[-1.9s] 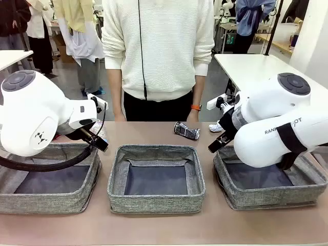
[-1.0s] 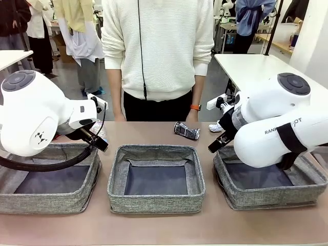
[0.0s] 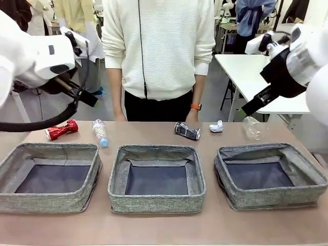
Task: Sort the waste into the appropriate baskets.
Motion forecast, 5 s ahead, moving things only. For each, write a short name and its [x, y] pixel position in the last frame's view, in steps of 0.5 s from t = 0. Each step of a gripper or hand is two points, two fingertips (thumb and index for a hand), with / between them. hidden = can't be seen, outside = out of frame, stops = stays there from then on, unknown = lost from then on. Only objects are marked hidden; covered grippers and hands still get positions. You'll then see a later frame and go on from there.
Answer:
hand on the left: [127, 127]/[122, 134] [126, 127]/[122, 134] [127, 127]/[123, 134] [132, 114]/[128, 120] [134, 106]/[128, 113] [130, 107]/[120, 116] [126, 108]/[112, 118] [124, 109]/[107, 119] [125, 109]/[108, 119] stops
robot's left gripper: [94, 103]/[73, 90] [65, 106]/[60, 106] outside outside outside outside outside [17, 93]/[7, 108] [92, 94]/[70, 102] [91, 89]/[69, 97] [105, 118]/[84, 121]
robot's right gripper: [263, 97]/[242, 111] [282, 112]/[272, 103] outside outside outside stops

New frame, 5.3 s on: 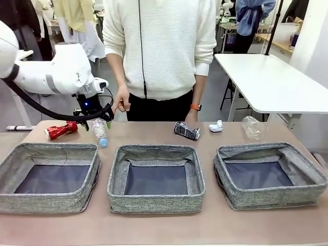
clear plastic bottle with blue cap: [100, 133] [100, 133] [97, 130] [94, 127] [91, 123] [65, 103] [56, 101] [88, 74] [145, 43] [169, 40] [174, 40]
hand on the left: [128, 109]/[112, 119] [128, 110]/[113, 121] [128, 110]/[112, 120] [127, 110]/[112, 120] [126, 110]/[112, 119] [120, 119]/[118, 126] [115, 125]/[111, 132] [113, 126]/[110, 134] [120, 127]/[116, 134] [132, 127]/[128, 134] [136, 126]/[132, 133]
hand on the right: [186, 126]/[190, 133] [186, 126]/[190, 133] [185, 126]/[189, 133] [184, 126]/[188, 133] [183, 126]/[188, 133] [178, 123]/[182, 130] [174, 123]/[178, 130] [174, 123]/[178, 130] [180, 125]/[184, 132] [190, 126]/[194, 133] [192, 127]/[196, 133]
robot's left gripper: [108, 128]/[89, 130] [106, 135]/[89, 135] [103, 134]/[93, 134] [101, 133]/[95, 133] [97, 127]/[92, 128] [69, 99]/[62, 100] [62, 104]/[55, 105] [91, 82]/[84, 84] [154, 45]/[146, 46] [178, 46]/[170, 48] [178, 47]/[170, 48]

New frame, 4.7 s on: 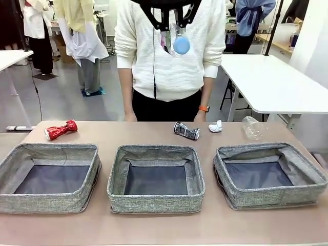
clear plastic bottle with blue cap: [175, 40] [174, 40] [174, 40] [174, 40] [174, 40] [174, 40] [171, 84] [168, 128] [166, 163] [169, 167] [171, 171]
hand on the left: [137, 127]/[133, 134] [135, 126]/[131, 133] [129, 124]/[125, 131] [150, 114]/[144, 126] [159, 111]/[152, 124] [160, 111]/[152, 125] outside outside outside outside outside
hand on the right: [194, 127]/[198, 133] [191, 127]/[195, 133] [184, 126]/[188, 132] [184, 125]/[188, 132] [184, 125]/[188, 132] [184, 125]/[189, 132] [185, 125]/[189, 132] [185, 125]/[189, 132] [185, 125]/[189, 132] [182, 125]/[186, 132] [178, 124]/[182, 131]
robot's left gripper: [178, 47]/[170, 48] [178, 47]/[170, 48] [178, 47]/[170, 48] [178, 47]/[170, 48] [178, 47]/[170, 48] [178, 48]/[170, 49] [191, 105]/[183, 106] [163, 165]/[156, 165] [178, 157]/[153, 159] stops

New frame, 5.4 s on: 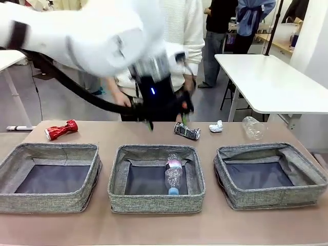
hand on the left: [130, 107]/[126, 116] [116, 121]/[113, 128] [111, 126]/[108, 133] [114, 127]/[111, 134] [123, 128]/[120, 135] [126, 128]/[122, 135] stops
hand on the right: [176, 124]/[180, 131] [171, 124]/[175, 131] [170, 125]/[174, 131] [173, 125]/[178, 132] [181, 125]/[185, 132] [182, 117]/[186, 125] [180, 99]/[184, 110] [175, 100]/[186, 114] stops
robot's left gripper: [183, 123]/[153, 127] [81, 82]/[66, 107] [2, 122]/[1, 155] [11, 111]/[6, 142] stops
robot's right gripper: outside outside outside outside outside outside outside outside outside [235, 101]/[222, 99] [207, 109]/[193, 118]

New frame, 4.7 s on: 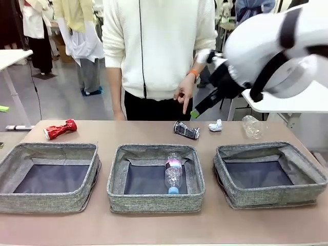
crushed black can: [187, 131] [187, 131] [187, 131] [187, 131] [187, 131] [187, 130] [188, 130] [190, 130] [203, 127] [224, 122] [245, 117]
hand on the left: [126, 126]/[122, 133] [127, 126]/[123, 133] [127, 126]/[123, 133] [127, 126]/[123, 133] [127, 126]/[123, 133] [127, 126]/[123, 133] [126, 126]/[122, 133] [125, 126]/[122, 133] [122, 126]/[118, 133] [117, 127]/[113, 134] [112, 127]/[108, 134]
hand on the right: [174, 99]/[184, 114] [175, 99]/[184, 114] [175, 100]/[184, 114] [175, 99]/[184, 114] [174, 99]/[183, 114] [174, 99]/[183, 114] [174, 99]/[182, 114] [173, 99]/[182, 113] [173, 104]/[181, 117] [174, 114]/[180, 123] [174, 124]/[178, 130]
robot's right gripper: [209, 106]/[195, 114] [211, 106]/[197, 114] [212, 114]/[200, 122] [200, 121]/[190, 128] [189, 128]/[179, 135] [186, 131]/[183, 133] [186, 131]/[186, 131] [189, 129]/[184, 132] [214, 127]/[208, 130] [247, 117]/[236, 119] [245, 121]/[235, 123]

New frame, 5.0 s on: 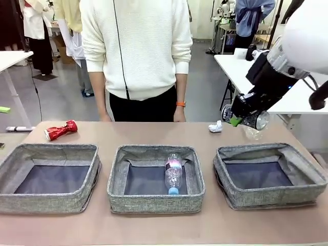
crushed black can: [245, 117] [197, 86] [165, 39] [166, 20] [164, 24] [163, 26] [163, 26] [163, 26] [163, 26] [166, 28] [171, 31]
hand on the left: [112, 127]/[108, 134] [111, 127]/[107, 134] [112, 126]/[108, 133] [118, 127]/[114, 134] [134, 126]/[130, 134] [137, 126]/[133, 133] [134, 127]/[130, 134] stops
hand on the right: [174, 124]/[178, 130] [174, 124]/[178, 131] [173, 124]/[177, 131] [182, 126]/[186, 133] [195, 127]/[199, 134] [194, 126]/[198, 133] [189, 117]/[193, 125] [200, 102]/[204, 114] [227, 117]/[251, 128] [226, 121]/[249, 133] [225, 121]/[248, 133]
robot's right gripper: [245, 121]/[235, 123] [199, 94]/[186, 91] [169, 55]/[153, 49] [169, 37]/[151, 31] [166, 42]/[149, 36] [166, 42]/[149, 36] [166, 41]/[149, 36] [166, 41]/[149, 36] [166, 41]/[149, 36] [166, 41]/[149, 36] [201, 64]/[186, 59]

